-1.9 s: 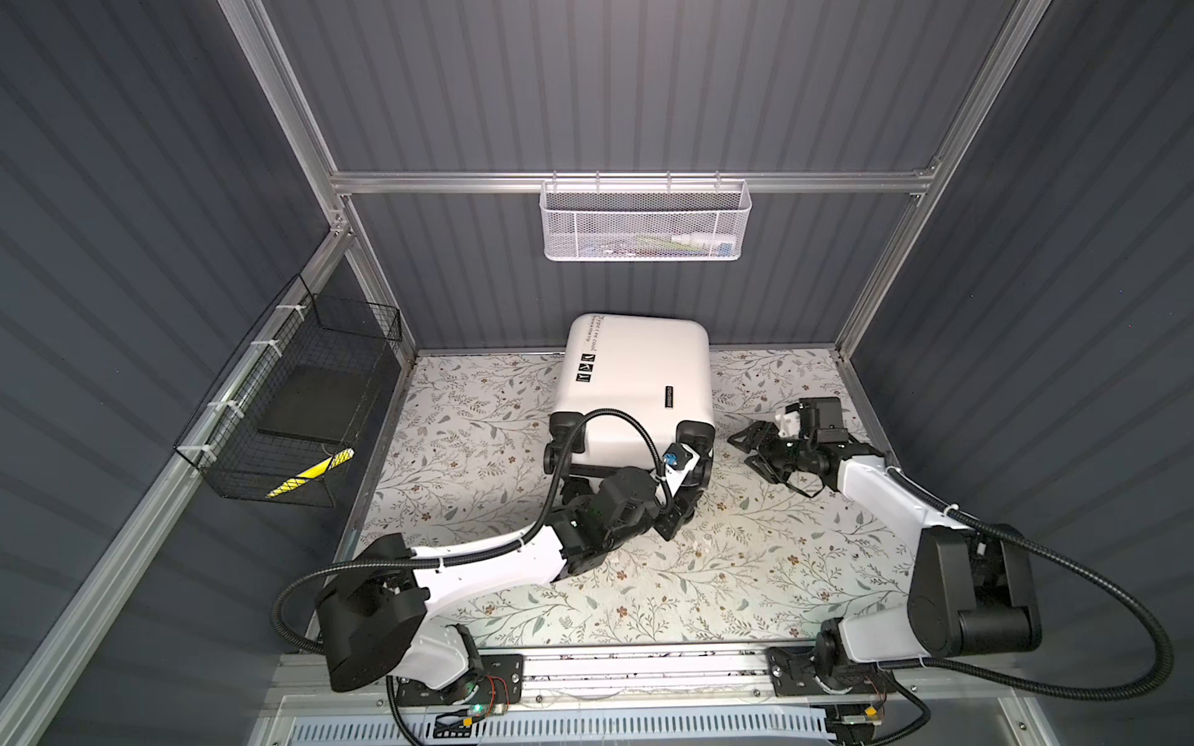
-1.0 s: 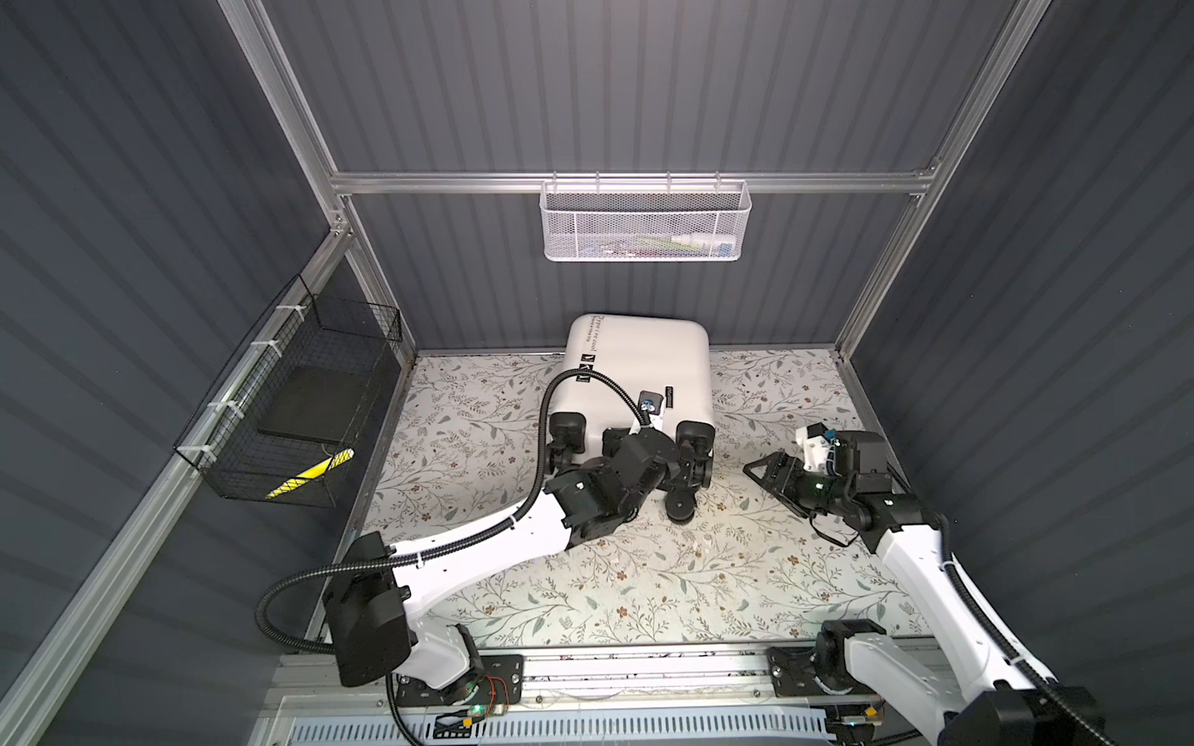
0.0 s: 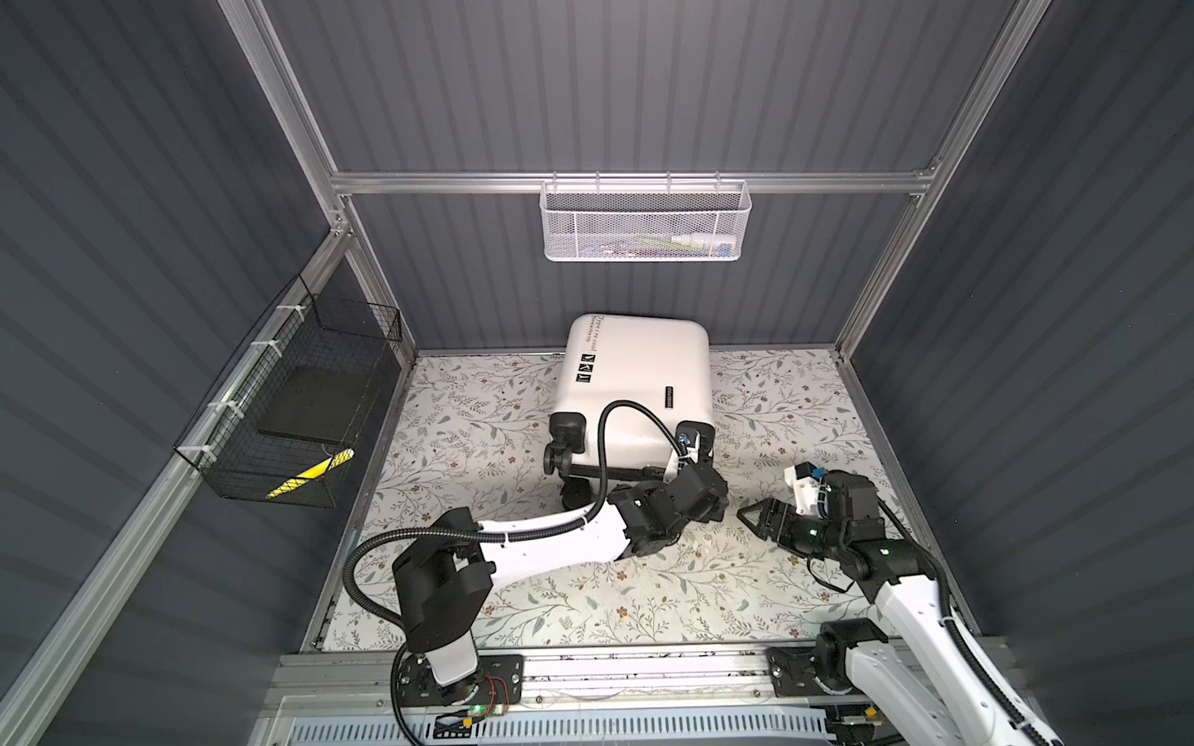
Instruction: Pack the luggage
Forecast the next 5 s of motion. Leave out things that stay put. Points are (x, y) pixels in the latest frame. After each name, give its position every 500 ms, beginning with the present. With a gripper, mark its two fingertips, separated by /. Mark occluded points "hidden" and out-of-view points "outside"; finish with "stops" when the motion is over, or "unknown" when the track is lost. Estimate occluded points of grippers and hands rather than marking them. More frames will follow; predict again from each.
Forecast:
robot's left gripper: (671, 472)/(719, 482) (691, 475)/(714, 481) stops
robot's right gripper: (739, 512)/(762, 522) (726, 513)/(747, 518) (721, 503)/(739, 506) (708, 501)/(725, 503) (699, 492)/(715, 493) (695, 489)/(707, 491) (700, 489)/(702, 489) (707, 494)/(707, 494) (704, 497)/(716, 497) (696, 489)/(707, 490) (696, 487)/(699, 487)

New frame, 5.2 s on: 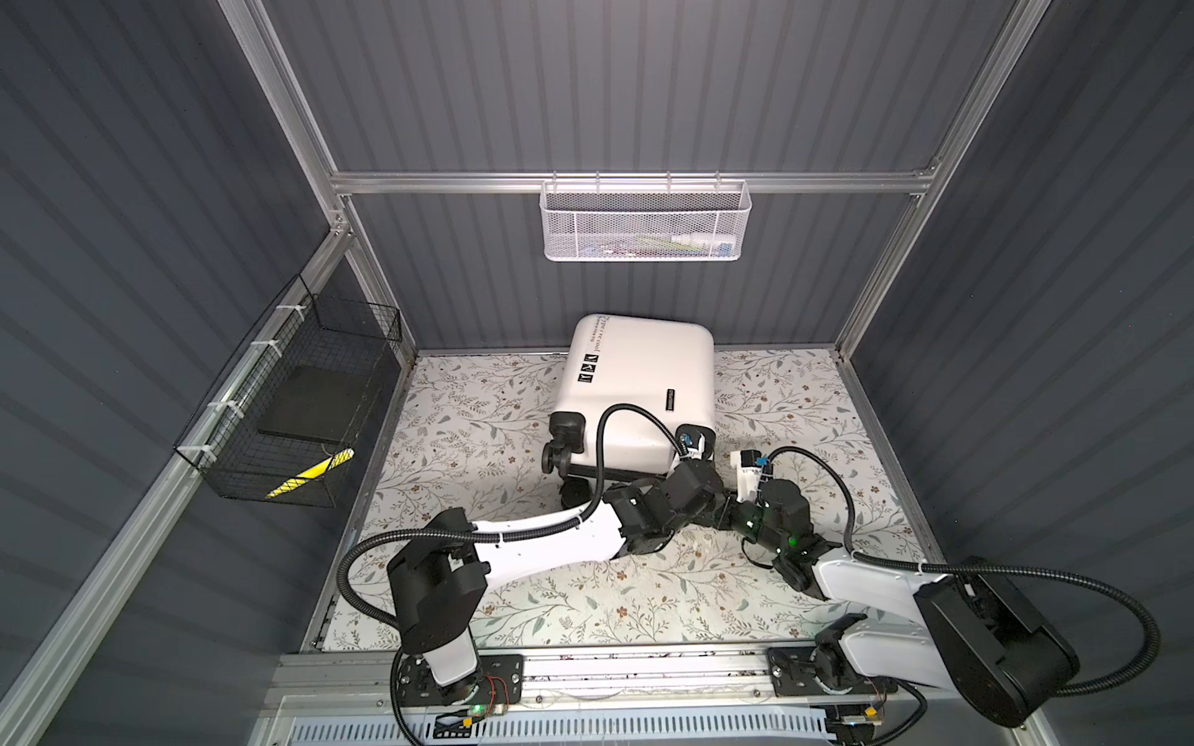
white hard-shell suitcase: (634, 407) (636, 408) (636, 409) (637, 411) (639, 414) (643, 420) stops
robot's left gripper: (697, 483)/(716, 487) (696, 483)/(716, 488) (696, 487)/(715, 492) (694, 491)/(713, 496) (683, 504)/(701, 509) (665, 520)/(682, 527) (652, 528)/(668, 535) (646, 527)/(665, 535) (602, 500)/(650, 511) (570, 464)/(616, 457) (575, 454)/(618, 445)
robot's right gripper: (697, 488)/(697, 488) (703, 488)/(703, 488) (712, 483)/(712, 483) (715, 466)/(715, 466) (717, 449)/(717, 449) (734, 438)/(734, 438) (751, 414)/(751, 414) (756, 425)/(760, 429) (778, 394)/(793, 410) (762, 343)/(776, 361) (731, 350)/(745, 367)

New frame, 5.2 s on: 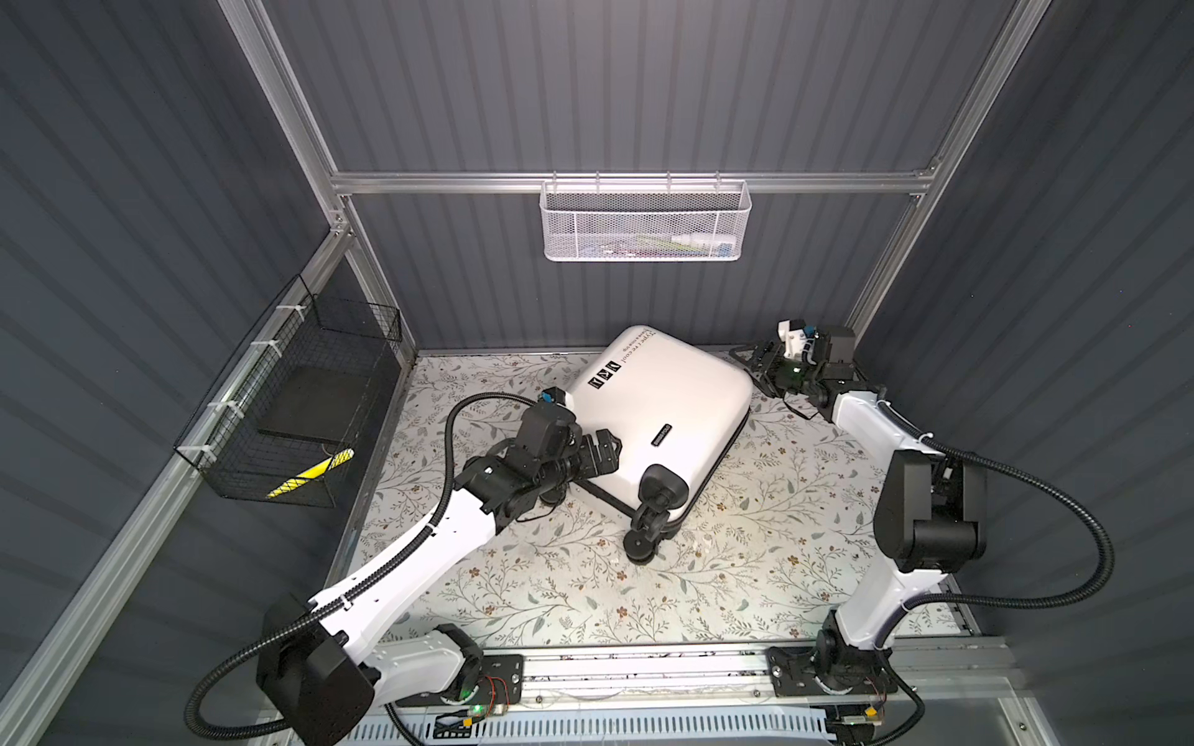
white hard-shell suitcase: (647, 427) (641, 419) (629, 400) (636, 397) (636, 397) (636, 397) (615, 401) (603, 403) stops
robot's left gripper: (577, 452)/(620, 443) (560, 439)/(603, 430) (555, 384)/(599, 378) (566, 368)/(609, 365) (546, 412)/(590, 407) (540, 436)/(583, 427) (534, 448)/(576, 435) (525, 460)/(568, 441) (535, 456)/(576, 438) (536, 467)/(577, 449) (545, 454)/(582, 436)
robot's right gripper: (731, 354)/(744, 369) (732, 378)/(743, 387) (696, 456)/(709, 461) (736, 433)/(757, 445) (736, 376)/(756, 394) (711, 388)/(730, 404) (668, 438)/(687, 447) (693, 415)/(717, 420) (727, 364)/(748, 386) (713, 327)/(729, 348) (699, 319)/(710, 339)

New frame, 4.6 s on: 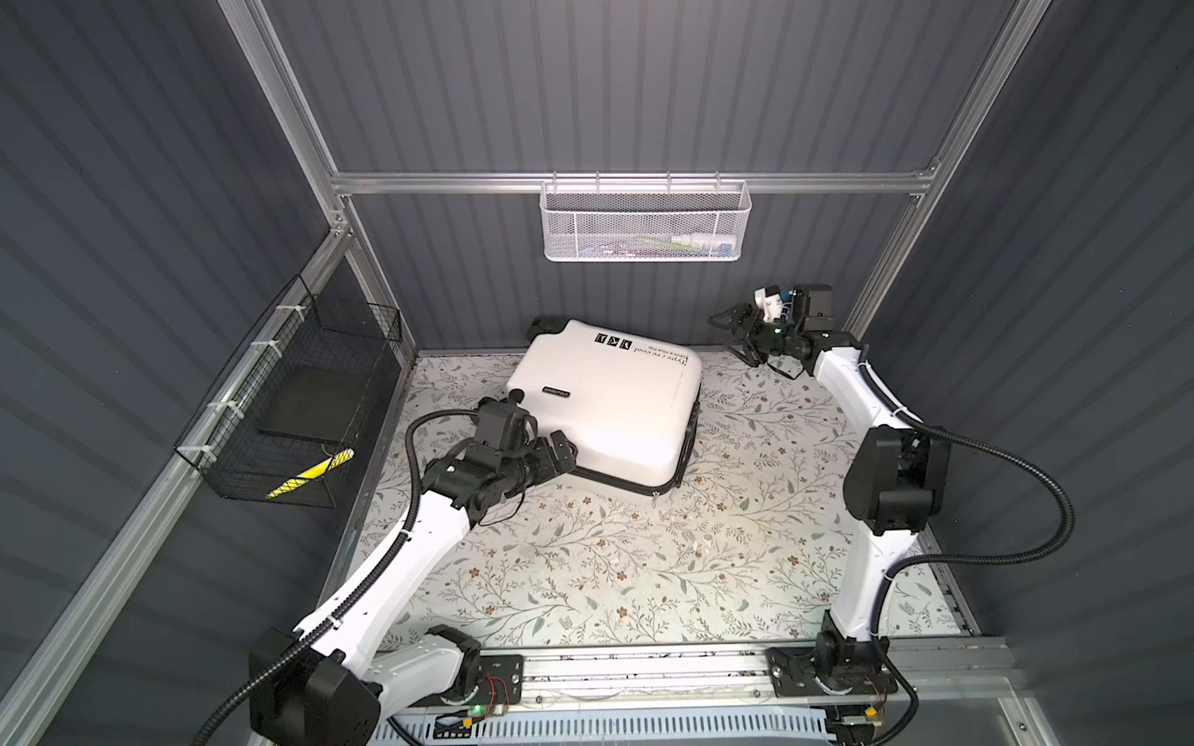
white hard-shell suitcase: (603, 403) (603, 403) (603, 403) (604, 401) (604, 399) (617, 399) (638, 399) (637, 400) stops
robot's left gripper: (537, 468)/(578, 450) (546, 448)/(583, 429) (553, 446)/(588, 428) (555, 441)/(591, 422) (542, 428)/(580, 410) (574, 424)/(610, 416) (548, 385)/(585, 376) (543, 392)/(576, 379) (553, 395)/(584, 382) stops
robot's right gripper: (710, 322)/(725, 342) (694, 321)/(705, 341) (676, 332)/(684, 348) (688, 354)/(695, 367) (683, 394)/(691, 405) (689, 447)/(711, 459) (743, 404)/(771, 427) (727, 370)/(743, 398) (702, 389)/(719, 412) (700, 424)/(722, 443) (738, 433)/(767, 453)

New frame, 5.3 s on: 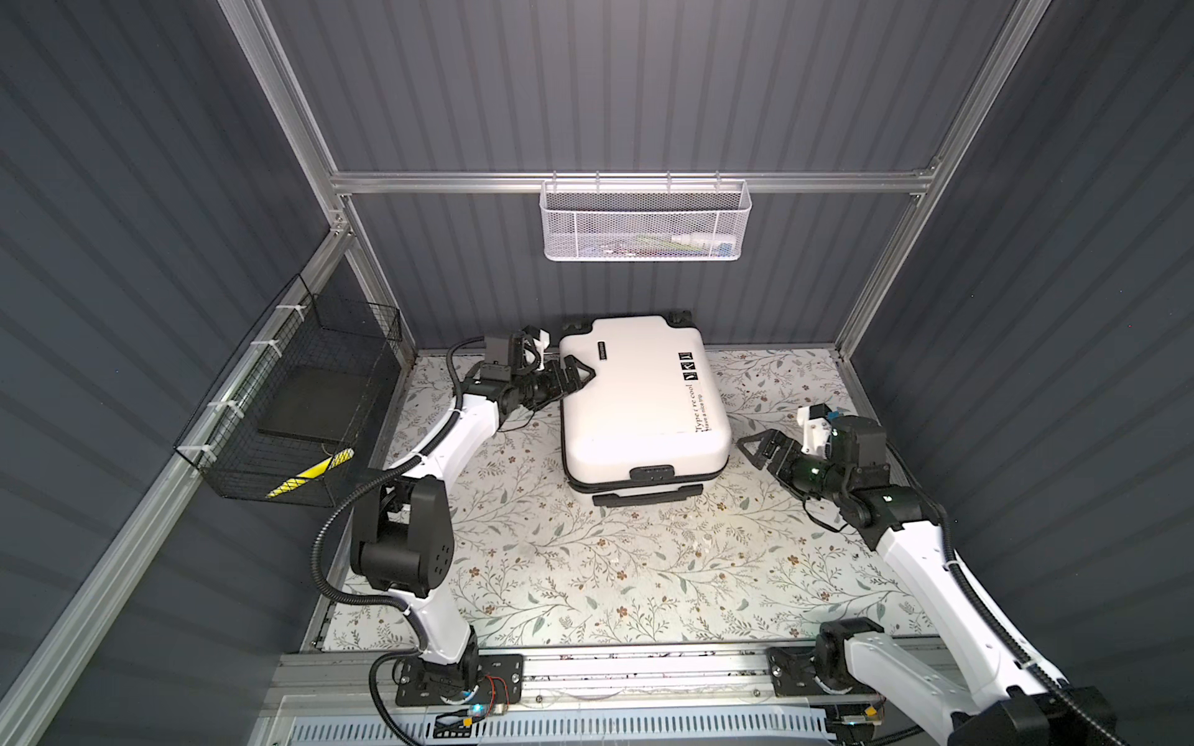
robot's left gripper: (568, 388)/(597, 374) (582, 382)/(613, 369) (534, 391)/(574, 377) (504, 434)/(548, 418) (503, 454)/(548, 434) (502, 464)/(547, 444) (535, 481)/(576, 469) (557, 486)/(595, 482) (555, 490)/(594, 492) (543, 496)/(583, 494) (553, 485)/(591, 488)
robot's right gripper: (740, 443)/(768, 463) (744, 440)/(772, 459) (744, 430)/(773, 450) (738, 433)/(767, 452) (740, 445)/(770, 463) (738, 449)/(767, 466) (738, 449)/(767, 467) (755, 427)/(782, 448) (751, 418)/(775, 442) (750, 414)/(772, 438) (747, 410)/(767, 435)

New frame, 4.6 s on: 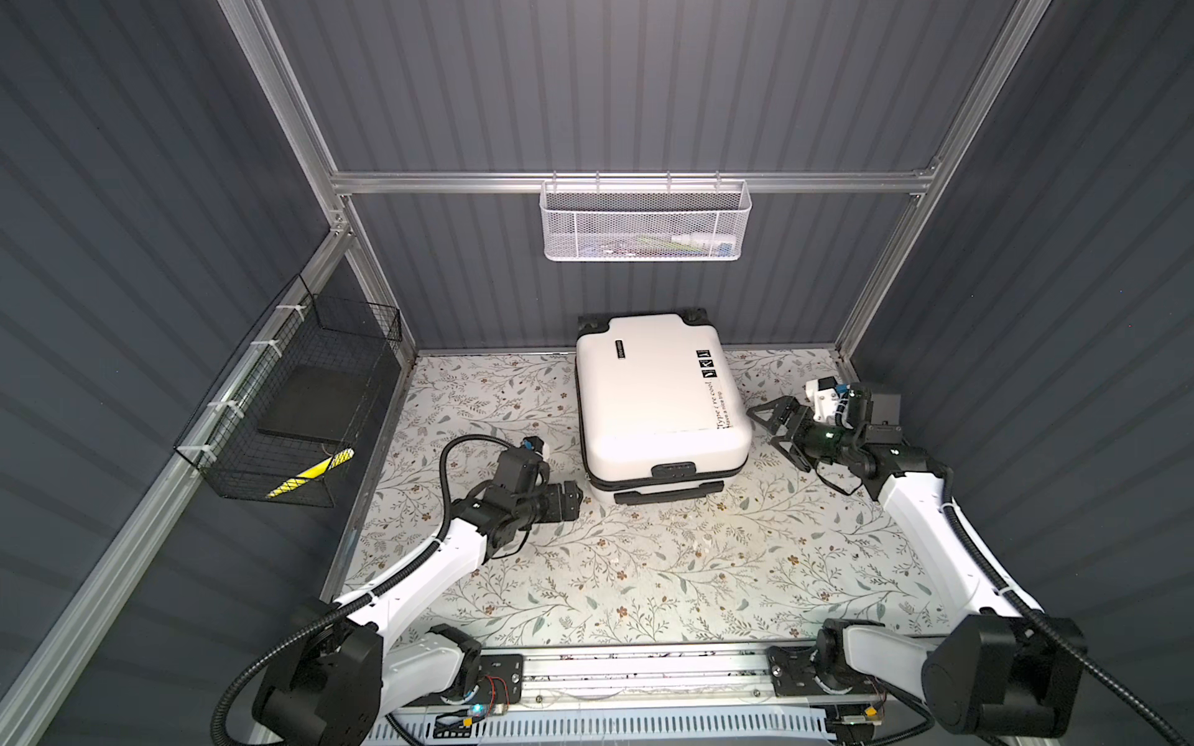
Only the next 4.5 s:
robot's left gripper: (545, 495)/(584, 494) (555, 482)/(591, 486) (558, 474)/(593, 483) (564, 475)/(597, 489) (569, 477)/(601, 493) (573, 485)/(598, 500) (580, 488)/(597, 499) stops

